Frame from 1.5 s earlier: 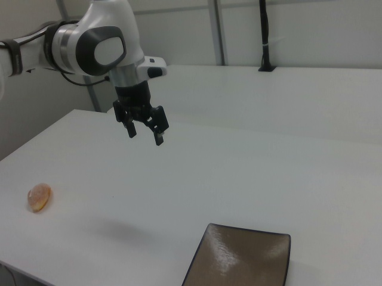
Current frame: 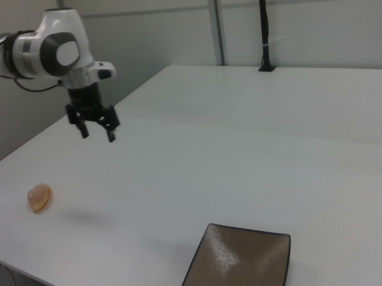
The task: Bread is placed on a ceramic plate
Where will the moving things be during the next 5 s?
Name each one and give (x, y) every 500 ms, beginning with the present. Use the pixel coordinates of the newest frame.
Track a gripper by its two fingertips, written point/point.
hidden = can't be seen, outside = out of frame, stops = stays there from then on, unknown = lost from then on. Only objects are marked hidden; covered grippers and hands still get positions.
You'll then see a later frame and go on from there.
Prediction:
oval bread roll: (39, 198) (39, 198) (39, 198) (39, 198) (39, 198) (39, 198) (39, 198) (47, 183) (55, 167) (78, 157) (117, 151)
gripper: (111, 141)/(87, 138) (71, 149)/(46, 148) (51, 159)/(25, 159) (46, 168)/(19, 168) (43, 175)/(16, 177) (47, 190)/(22, 193) (51, 197)/(29, 201) (46, 197)/(38, 198) (49, 177)/(41, 178) (78, 157)/(71, 158) (118, 152)/(111, 153)

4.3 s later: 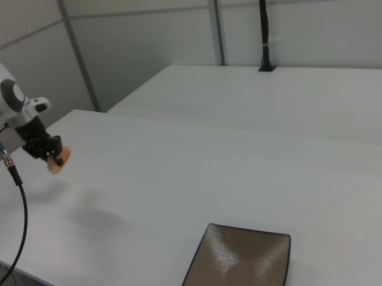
oval bread roll: (58, 160) (97, 154) (136, 150) (172, 159) (203, 176) (223, 214) (225, 235) (226, 248) (229, 256) (232, 264) (232, 265)
gripper: (62, 163)/(55, 164) (101, 154)/(94, 154) (136, 154)/(129, 155) (176, 160)/(168, 160) (203, 183)/(194, 182) (225, 219)/(215, 216) (226, 249)/(214, 244) (234, 253)/(206, 243) (234, 245)/(205, 233) (216, 186)/(189, 175) (170, 130)/(146, 124)

